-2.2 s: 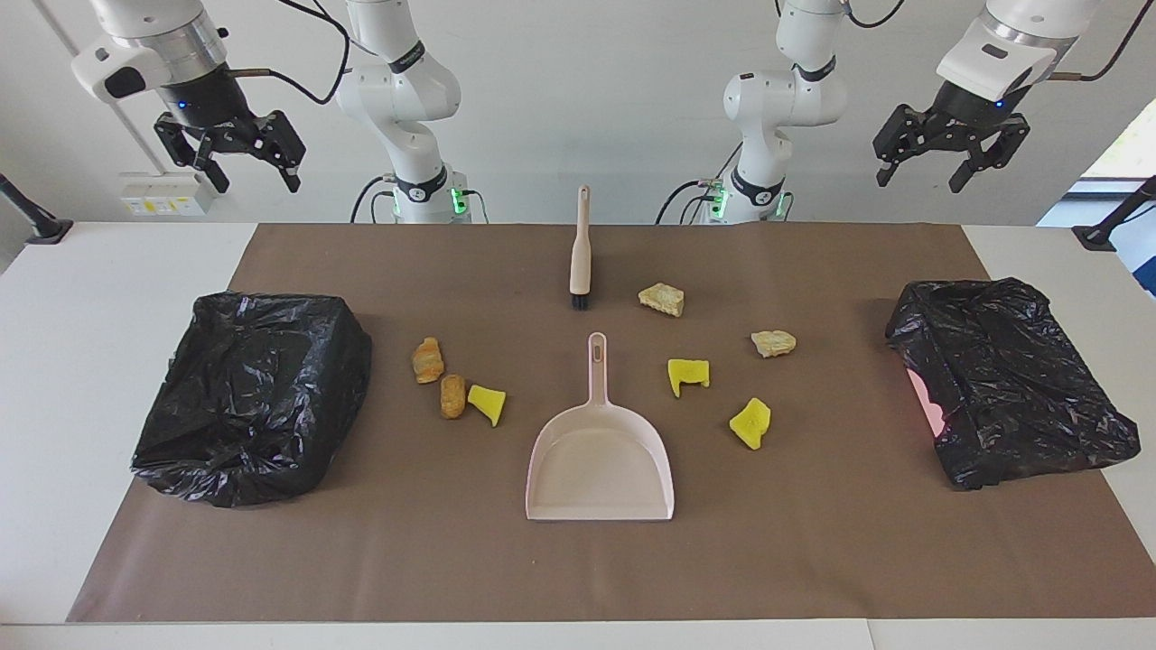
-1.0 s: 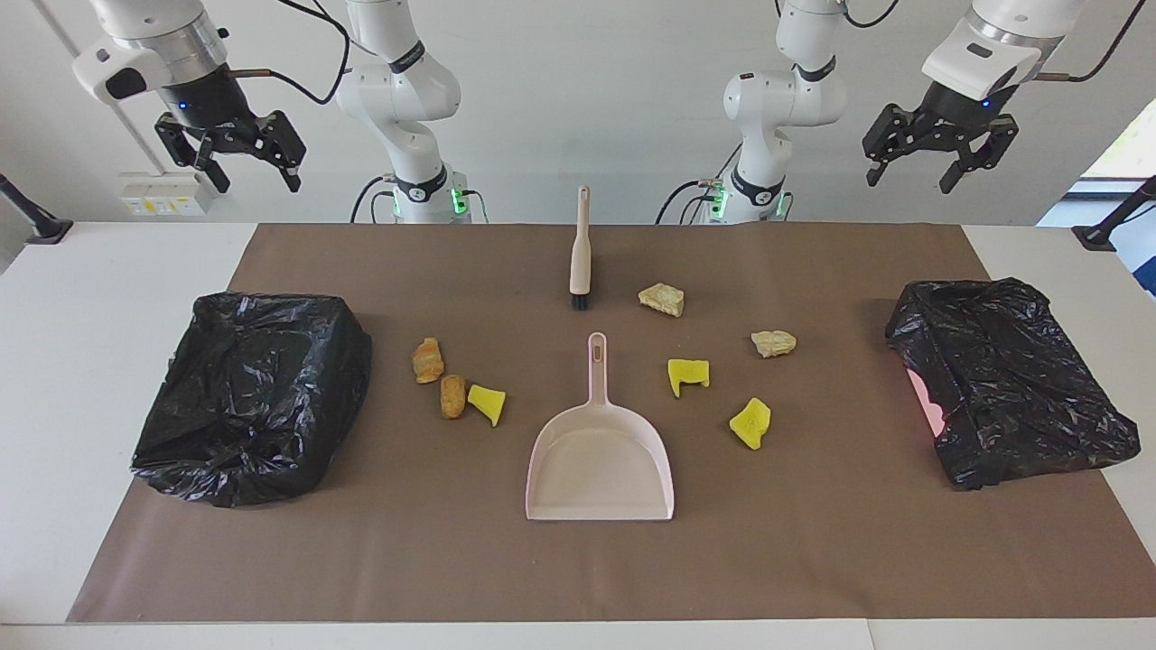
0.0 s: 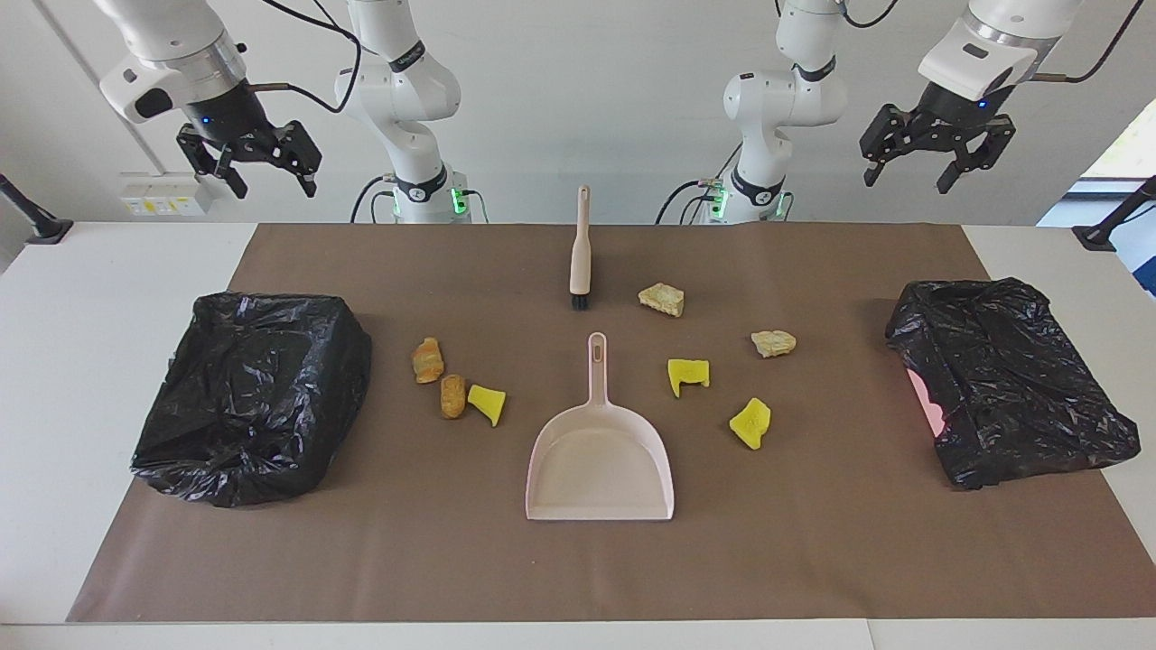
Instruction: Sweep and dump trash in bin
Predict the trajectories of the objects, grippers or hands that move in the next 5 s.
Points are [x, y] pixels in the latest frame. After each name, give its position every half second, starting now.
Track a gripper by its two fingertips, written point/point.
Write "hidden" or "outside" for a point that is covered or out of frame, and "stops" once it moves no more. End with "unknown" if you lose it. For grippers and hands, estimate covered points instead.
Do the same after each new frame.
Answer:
pink dustpan: [600, 448] [600, 448] [600, 448] [600, 448] [600, 448] [600, 448] [600, 448] [600, 448] [599, 450] [591, 440] [571, 405]
hand brush with black bristles: [580, 251] [580, 251] [580, 251] [580, 251] [580, 251] hidden hidden hidden hidden [640, 260] [725, 289]
robot's left gripper: [873, 182]/[941, 187] [795, 187]/[860, 195] [689, 186]/[745, 195] [617, 197]/[666, 206] [581, 212]/[624, 216] [570, 217]/[612, 221] [565, 213]/[605, 218] [575, 222]/[592, 224] [580, 223]/[591, 224] [632, 215]/[644, 214] [695, 241]/[707, 238]
robot's right gripper: [247, 195]/[311, 194] [264, 224]/[326, 223] [304, 257]/[364, 255] [360, 326]/[417, 323] [416, 361]/[470, 360] [514, 364]/[567, 364] [561, 376]/[612, 373] [568, 374]/[617, 370] [579, 379]/[602, 378] [573, 384]/[590, 380] [503, 356]/[519, 345]

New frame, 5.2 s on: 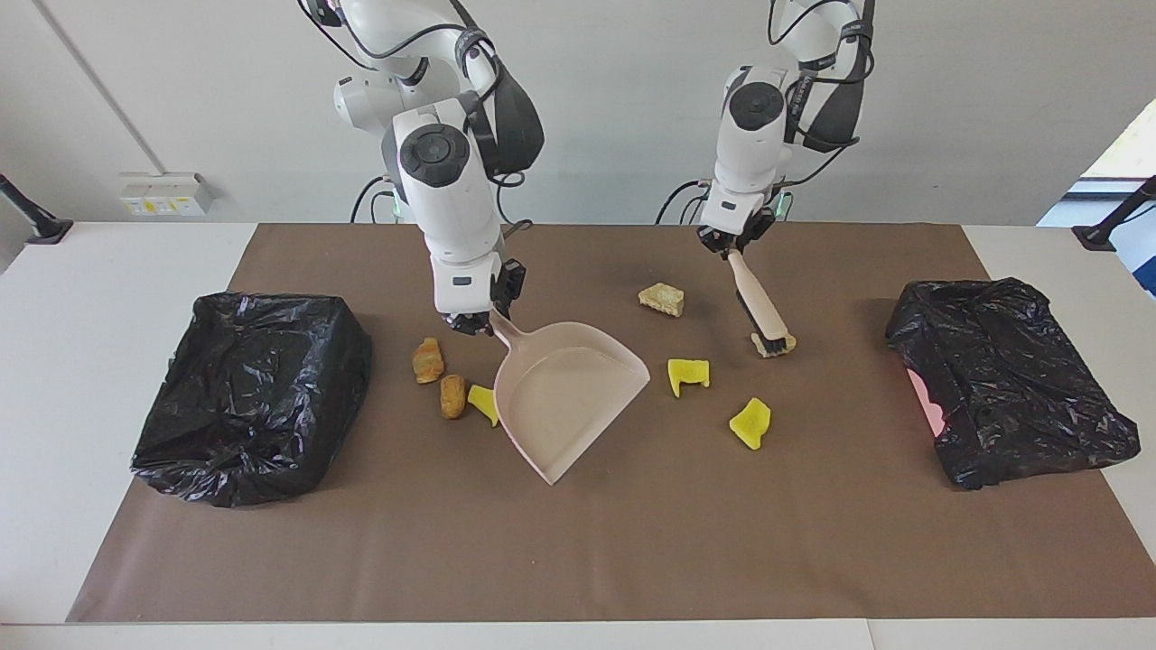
pink dustpan: [564, 392] [549, 337] [558, 319] [575, 328] [582, 331] [585, 332] [585, 332] [585, 332] [601, 339] [608, 343] [612, 345]
hand brush with black bristles: [757, 300] [808, 335] [802, 332] [748, 319] [706, 299] [667, 291] [621, 296] [641, 321] [722, 372] [772, 409] [784, 419]
striped bread piece: [661, 300] [661, 300] [661, 300] [661, 300] [661, 300] [650, 302] [619, 312] [616, 311] [630, 319] [637, 323] [641, 325]
pale bread roll: [773, 343] [773, 343] [768, 341] [724, 341] [692, 334] [656, 337] [632, 350] [629, 347] [642, 357] [649, 361] [654, 363]
robot's left gripper: [725, 257]/[737, 253] [780, 292]/[793, 289] [785, 287]/[797, 286] [733, 272]/[745, 272] [674, 246]/[686, 244] [648, 252]/[659, 251] [614, 254]/[626, 255] [632, 277]/[645, 279] [716, 319]/[730, 321] [806, 372]/[821, 375] [801, 370]/[815, 375]
robot's right gripper: [490, 333]/[503, 321] [479, 307]/[486, 293] [496, 296]/[500, 282] [513, 301]/[518, 289] [525, 308]/[531, 295] [525, 308]/[531, 296] [525, 308]/[531, 296] [525, 308]/[531, 296] [536, 309]/[542, 297] [544, 314]/[551, 302] [549, 316]/[556, 304]

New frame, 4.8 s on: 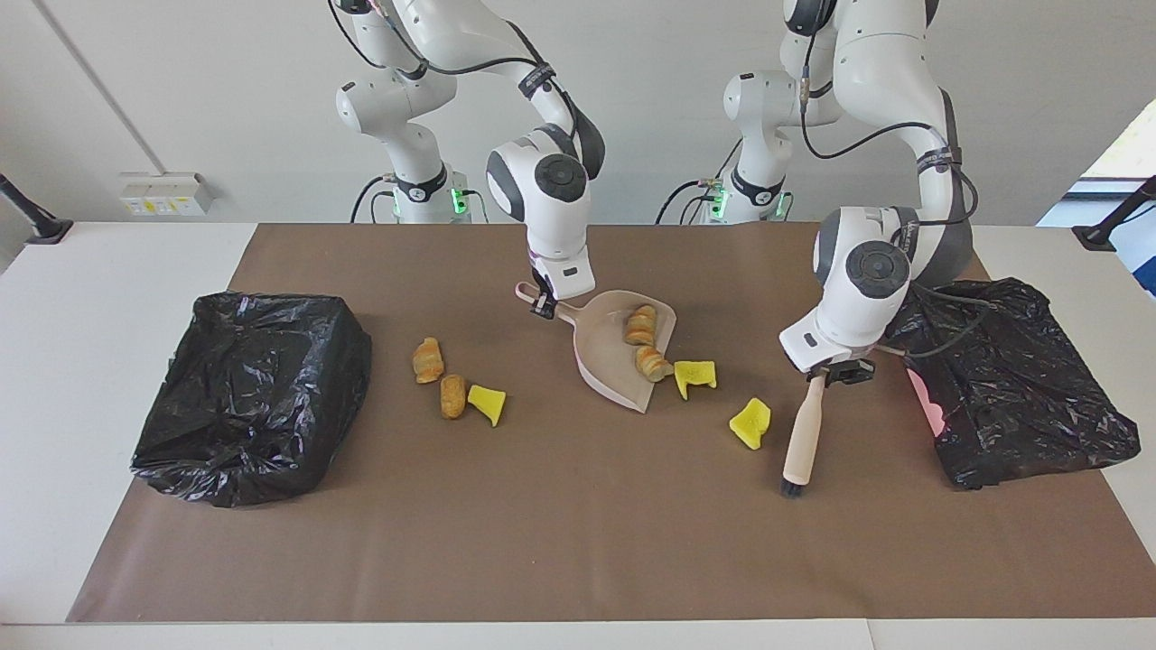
pink dustpan: [612, 345] [612, 345] [612, 345] [612, 345] [600, 341] [534, 330] [410, 324] [274, 334] [202, 343] [177, 339] [153, 312]
hand brush with black bristles: [804, 433] [749, 395] [698, 367] [665, 344] [681, 342] [668, 323] [636, 284] [610, 251] [601, 246] stops
striped bread piece: [641, 325] [639, 324] [632, 321] [627, 318] [613, 313] [548, 299] [431, 294] [303, 307] [252, 319] [268, 321] [261, 326]
pale bread roll: [654, 363] [647, 361] [619, 356] [598, 352] [583, 349] [511, 338] [380, 333] [240, 342] [198, 354] [243, 364] [244, 373]
yellow sponge scrap: [695, 376] [686, 371] [648, 352] [620, 338] [608, 334] [540, 322] [416, 316] [281, 328] [238, 341] [274, 346] [276, 345]
yellow sponge scrap: [750, 422] [720, 401] [672, 372] [635, 352] [624, 353] [556, 342] [428, 337] [289, 350] [248, 364] [287, 368] [291, 364]
robot's left gripper: [811, 377]/[825, 382] [758, 341]/[770, 347] [677, 301]/[689, 307] [673, 300]/[685, 303] [676, 296]/[689, 297] [666, 286]/[679, 286] [621, 241]/[633, 241] [592, 212]/[603, 212] [587, 213]/[598, 213] [572, 215]/[600, 214] [582, 237]/[627, 239]
robot's right gripper: [549, 316]/[555, 304] [549, 316]/[556, 304] [550, 316]/[556, 304] [550, 316]/[556, 304] [543, 314]/[550, 302] [465, 292]/[473, 279] [333, 285]/[345, 271] [185, 282]/[202, 270] [102, 301]/[116, 287] [82, 315]/[88, 297] [48, 298]/[52, 280]

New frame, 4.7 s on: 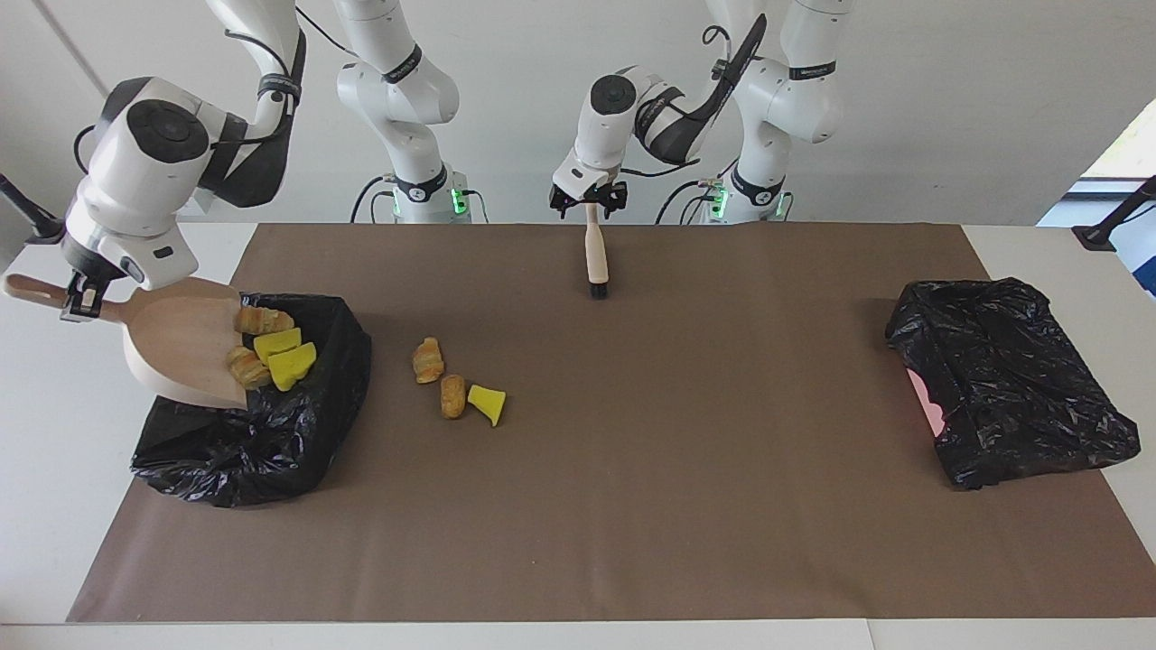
pink dustpan: [164, 338] [147, 298] [217, 297] [357, 333] [480, 372] [573, 410] [611, 431] stops
robot's left gripper: [563, 216]/[603, 216] [600, 249]/[648, 252] [721, 236]/[782, 246] [832, 214]/[898, 223] [866, 217]/[932, 225] [865, 216]/[931, 224] [862, 214]/[928, 222] [869, 225]/[935, 231] [873, 219]/[941, 225] [872, 216]/[940, 221] [856, 225]/[924, 232]
robot's right gripper: [71, 317]/[75, 299] [29, 267]/[35, 249] [106, 235]/[118, 221] [268, 262]/[286, 254] [444, 289]/[463, 287] [564, 339]/[582, 339] [608, 362]/[625, 362] [601, 360]/[623, 360] [580, 309]/[630, 308] [575, 233]/[621, 228] [568, 205]/[609, 200]

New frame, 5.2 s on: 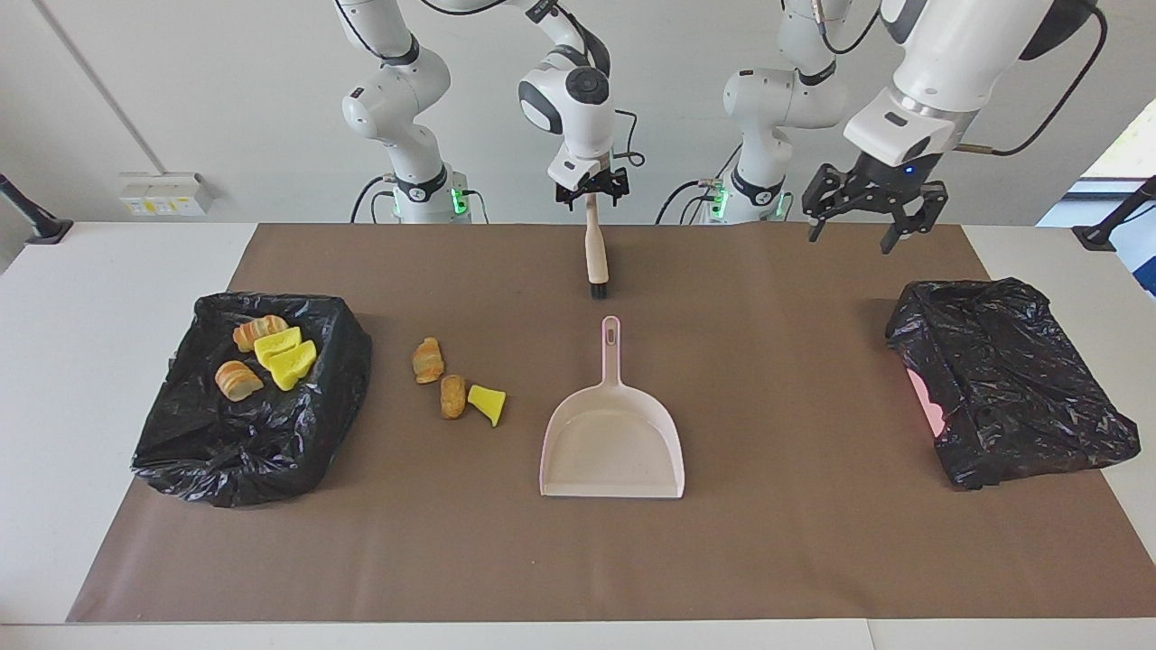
pink dustpan: [612, 430] [612, 430] [612, 430] [611, 430] [606, 433] [616, 427] [609, 404] [609, 376] [607, 369] stops
hand brush with black bristles: [596, 242] [596, 242] [590, 244] [550, 256] [465, 288] [403, 339] [434, 381] [481, 386] [455, 395] [512, 383] [558, 363]
small croissant: [428, 361] [428, 361] [428, 361] [428, 361] [428, 361] [428, 361] [452, 365] [512, 377] [513, 377] [548, 368] [606, 352]
brown oval nugget: [452, 395] [452, 395] [452, 395] [452, 395] [452, 395] [452, 395] [459, 399] [515, 411] [517, 412] [552, 402] [604, 386]
yellow sponge wedge: [488, 403] [488, 403] [488, 403] [488, 403] [488, 403] [488, 403] [490, 403] [553, 424] [555, 424] [570, 419] [601, 408]
robot's left gripper: [814, 239]/[881, 249] [684, 290]/[743, 300] [590, 337]/[641, 344] [582, 354]/[630, 359] [601, 362]/[619, 364] [636, 354]/[653, 358] [664, 342]/[676, 354] [669, 327]/[677, 340] stops
robot's right gripper: [573, 208]/[613, 204] [579, 212]/[603, 210] [586, 216]/[597, 215] [546, 212]/[557, 211] [462, 244]/[475, 245] [394, 290]/[407, 291] [431, 330]/[444, 330] [479, 335]/[493, 334] [438, 341]/[452, 340] [493, 337]/[506, 333] [555, 314]/[567, 309]

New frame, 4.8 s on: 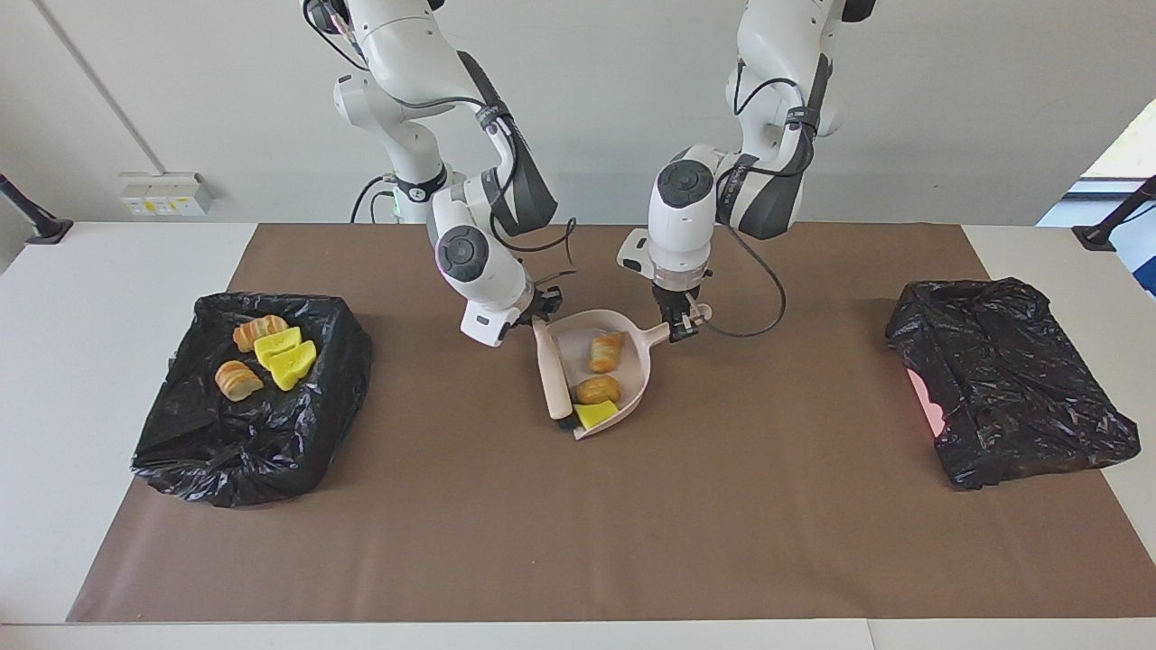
pink dustpan: [607, 367] [607, 367] [614, 369] [654, 364] [768, 350] [921, 346] [1051, 336] [1081, 337] [1099, 322] [1110, 309] [1029, 341]
hand brush with black bristles: [553, 370] [567, 349] [555, 300] [553, 268] [571, 269] [583, 283] stops
small croissant: [605, 350] [607, 354] [615, 354] [653, 348] [761, 335] [908, 330] [1026, 319] [1045, 329] [1010, 335] [977, 339] hidden
brown oval nugget: [598, 390] [615, 378] [620, 382] [659, 379] [774, 364] [939, 356] [1070, 343] [1084, 351] [1054, 352] [1026, 354] hidden
yellow sponge wedge: [594, 413] [614, 398] [614, 404] [649, 403] [763, 389] [937, 384] [1078, 371] [1092, 377] [1072, 371] [1054, 367] [1066, 373]
robot's left gripper: [668, 327]/[675, 340] [668, 327]/[675, 341] [669, 329]/[675, 342] [711, 330]/[717, 344] [847, 312]/[857, 327] [999, 291]/[1016, 304] [1121, 268]/[1143, 279] outside outside outside [1153, 253]/outside
robot's right gripper: [535, 322]/[546, 317] [549, 299]/[561, 294] [537, 240]/[550, 240] [540, 218]/[553, 218] [572, 230]/[584, 230] [577, 243]/[588, 244] [572, 247]/[599, 248] [547, 273]/[592, 276] [478, 300]/[528, 308] [395, 290]/[451, 297] [326, 239]/[386, 247]

